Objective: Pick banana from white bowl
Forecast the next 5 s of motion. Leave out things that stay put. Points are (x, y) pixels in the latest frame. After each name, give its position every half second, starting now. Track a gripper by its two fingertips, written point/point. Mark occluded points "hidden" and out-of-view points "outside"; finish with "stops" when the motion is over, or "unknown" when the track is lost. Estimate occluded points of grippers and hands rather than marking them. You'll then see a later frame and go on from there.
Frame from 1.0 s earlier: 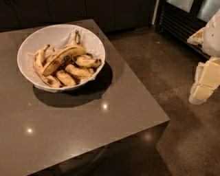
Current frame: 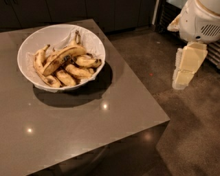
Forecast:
robot gripper: (178, 88)/(168, 29) (168, 81)/(155, 24) (157, 74)/(141, 19) (137, 65)/(120, 13) (111, 53)/(89, 7) (104, 52)/(82, 7) (95, 54)/(76, 14) (85, 58)/(71, 24) (77, 63)/(65, 34) (76, 66)/(66, 39) (76, 70)/(66, 44)

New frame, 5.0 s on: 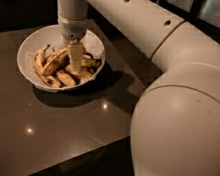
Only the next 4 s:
spotted banana with sticker: (64, 58) (64, 58) (65, 58) (64, 58) (64, 57) (62, 53) (62, 53) (67, 58) (76, 66)
robot gripper: (76, 70)/(66, 44) (74, 65)/(69, 47) (74, 61)/(70, 49) (73, 60)/(70, 49) (73, 59)/(70, 48) (71, 55)/(68, 43) (70, 54)/(67, 42) (77, 60)/(72, 47) (88, 68)/(82, 54)

